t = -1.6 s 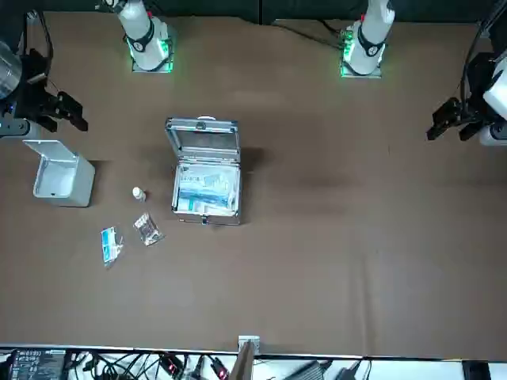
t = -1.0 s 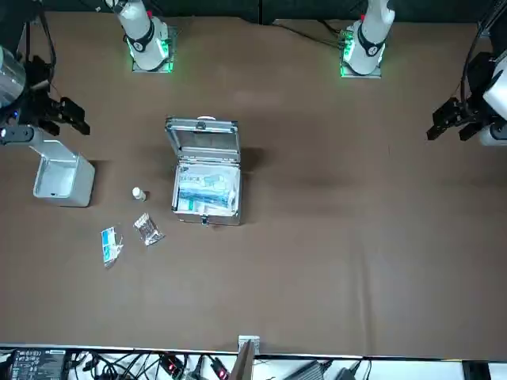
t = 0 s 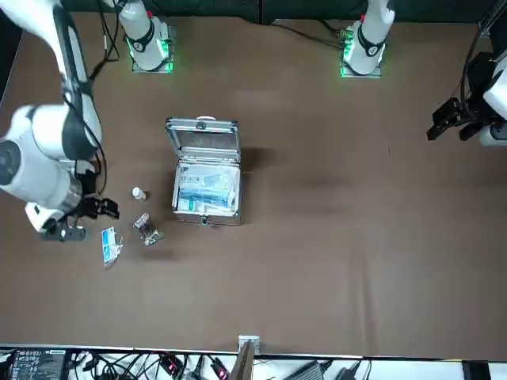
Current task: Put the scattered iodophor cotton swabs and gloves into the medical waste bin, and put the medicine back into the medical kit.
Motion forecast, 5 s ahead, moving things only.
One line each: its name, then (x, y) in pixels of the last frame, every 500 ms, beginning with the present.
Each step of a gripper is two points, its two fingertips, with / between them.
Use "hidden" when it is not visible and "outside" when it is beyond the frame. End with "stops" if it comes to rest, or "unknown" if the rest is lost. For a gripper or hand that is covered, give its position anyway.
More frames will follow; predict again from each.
blue and white packet: (111, 246) (111, 246) (111, 246) (111, 246) (111, 246) (111, 246) (110, 246) (99, 248) (72, 230) (45, 201) (57, 185)
left gripper: (118, 218)/(94, 218) (119, 233)/(97, 233) (120, 249)/(100, 249) (122, 261)/(103, 260) (123, 263)/(106, 262) (119, 264)/(111, 263) (117, 264)/(112, 264) (108, 261)/(103, 261) (83, 238)/(78, 238) (57, 207)/(53, 207) (67, 188)/(63, 188)

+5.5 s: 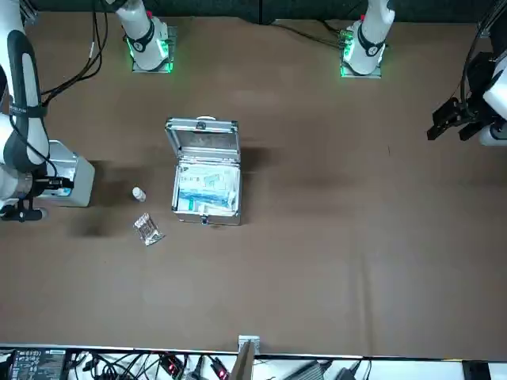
clear packet of cotton swabs: (148, 230) (148, 230) (148, 230) (148, 230) (148, 230) (148, 230) (149, 229) (150, 226) (143, 226) (114, 219) (70, 201)
left gripper: (73, 187)/(54, 188) (78, 191)/(54, 194) (118, 198)/(95, 204) (137, 206)/(122, 220) (148, 212)/(137, 229) (159, 215)/(148, 232) (159, 218)/(151, 231) (156, 220)/(152, 226) (147, 222)/(145, 226) (117, 221)/(115, 225) (74, 213)/(72, 217)

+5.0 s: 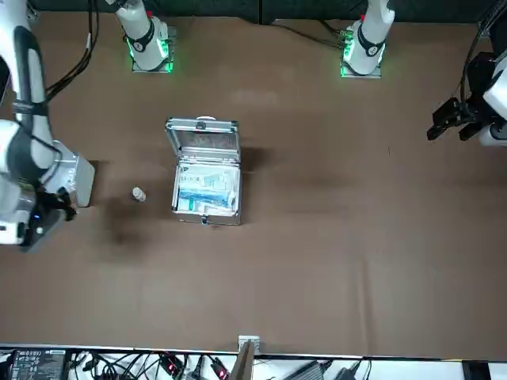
clear packet of cotton swabs: (70, 201) (66, 193) (63, 186) (66, 184) hidden hidden hidden (67, 184) stops
left gripper: (74, 213)/(72, 217) (67, 195)/(61, 203) (59, 177)/(50, 189) (58, 174)/(41, 195) (91, 183)/(73, 204) (132, 193)/(111, 205) (153, 195)/(132, 201) (156, 192)/(136, 197) (152, 192)/(135, 197) (149, 193)/(135, 197) (147, 193)/(135, 197)

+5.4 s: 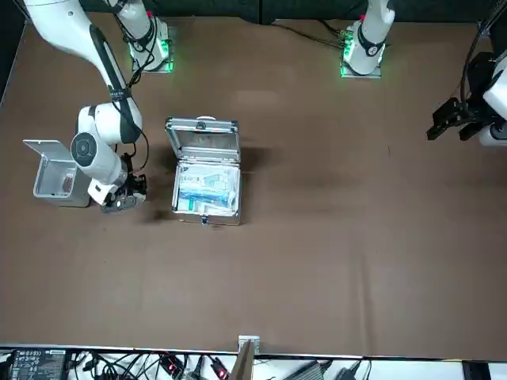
small white medicine bottle: (139, 194) (151, 198) (164, 203) (177, 205) (190, 206) (203, 207) stops
left gripper: (145, 193)/(135, 196) (158, 197)/(148, 199) (170, 200)/(160, 202) (184, 202)/(173, 203) (198, 203)/(186, 204) (212, 205)/(199, 205) (201, 206)/(184, 205) (186, 207)/(163, 205) (166, 204)/(137, 202) (123, 184)/(92, 185) (95, 166)/(63, 169)

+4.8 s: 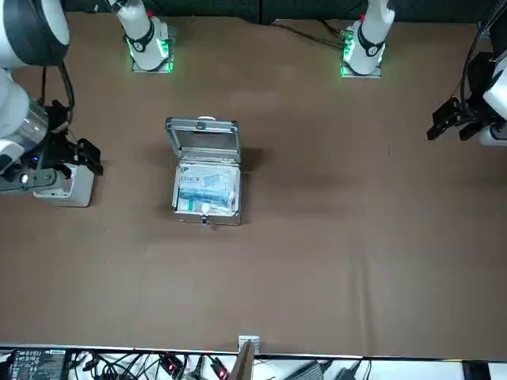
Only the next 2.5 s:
left gripper: (101, 174)/(70, 177) (89, 158)/(57, 161) (77, 142)/(44, 144) (67, 128)/(33, 130) stops

